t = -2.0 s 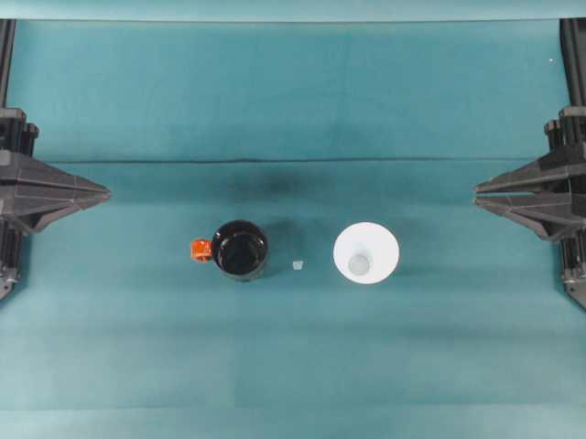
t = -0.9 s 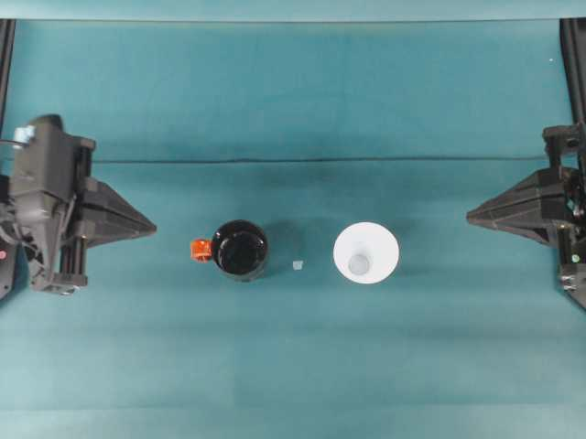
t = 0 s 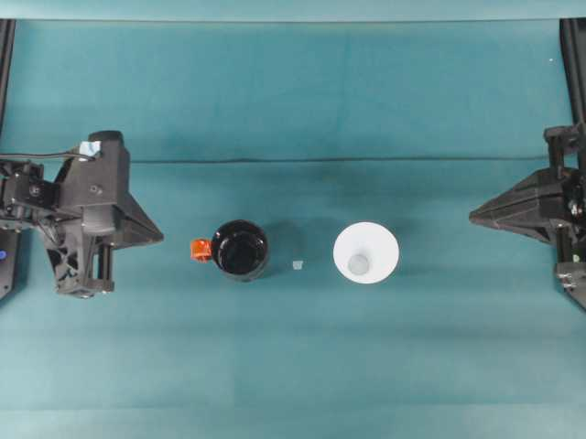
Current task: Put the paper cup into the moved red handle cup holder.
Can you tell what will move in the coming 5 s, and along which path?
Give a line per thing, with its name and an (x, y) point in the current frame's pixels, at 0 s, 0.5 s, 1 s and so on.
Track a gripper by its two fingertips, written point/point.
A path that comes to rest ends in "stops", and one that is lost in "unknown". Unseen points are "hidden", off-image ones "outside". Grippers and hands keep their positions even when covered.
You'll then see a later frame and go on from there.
black cup holder with red handle: (236, 250) (236, 250) (236, 250) (236, 250) (236, 250) (236, 250) (236, 251) (242, 246) (266, 237) (294, 239) (296, 242)
robot's left gripper: (164, 237)/(164, 238) (170, 210)/(168, 271) (182, 210)/(181, 266) (201, 218)/(201, 271) (211, 223)/(211, 275) (216, 226)/(216, 275) (215, 248)/(214, 263) (208, 240)/(207, 256) (239, 230)/(238, 247) (266, 235)/(266, 251) (272, 237)/(272, 252)

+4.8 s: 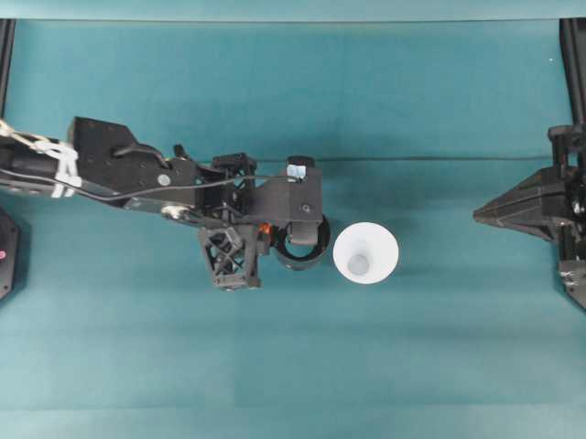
robot's left gripper: (273, 233)/(273, 249) (271, 240)/(271, 255) (266, 247)/(266, 262) (269, 247)/(269, 262) (277, 232)/(276, 276) (246, 215)/(241, 270) (221, 192)/(216, 255) (210, 193)/(205, 256) (192, 194)/(186, 257) (188, 197)/(183, 258) (196, 195)/(191, 258)
robot's right gripper: (480, 213)/(480, 213) (481, 215)/(481, 215) (481, 215)/(481, 215) (482, 214)/(482, 214) (483, 214)/(483, 214) (484, 213)/(484, 213) (492, 219)/(492, 219) (479, 217)/(479, 216) (417, 223)/(429, 179) (381, 232)/(402, 171) (362, 242)/(384, 186)

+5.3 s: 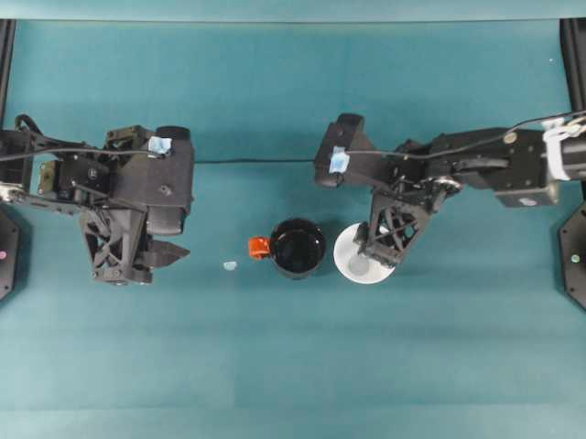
white paper cup: (365, 252) (364, 250) (364, 250) (370, 208) (329, 203) (301, 216) (299, 228) (299, 232) (298, 236) (298, 241) (297, 247)
robot's right gripper: (361, 250)/(382, 197) (366, 235)/(374, 217) (366, 232)/(366, 231) (374, 189)/(374, 189) (333, 181)/(333, 181) (302, 195)/(303, 195) (306, 207)/(306, 207) (306, 213)/(306, 213) (305, 215)/(305, 215) (300, 221)/(302, 218) (293, 246)/(311, 195)

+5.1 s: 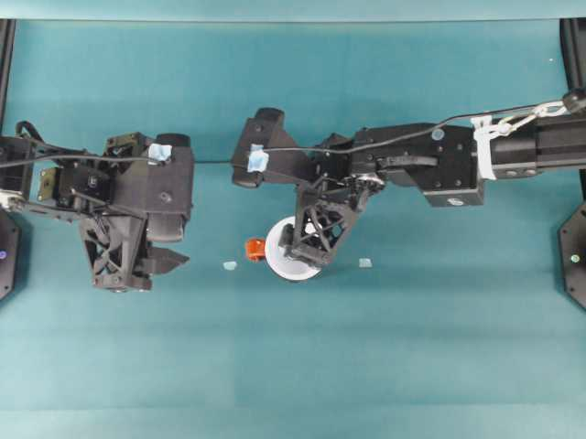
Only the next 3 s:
robot's left gripper: (195, 203)/(190, 265) (195, 203)/(191, 265) (189, 201)/(184, 263) (186, 201)/(181, 264) (183, 200)/(177, 263) stops
robot's right gripper: (291, 244)/(309, 193) (286, 240)/(304, 188) (309, 233)/(326, 174) (352, 230)/(366, 168) (368, 226)/(381, 163) (382, 224)/(394, 160) (396, 222)/(407, 157)

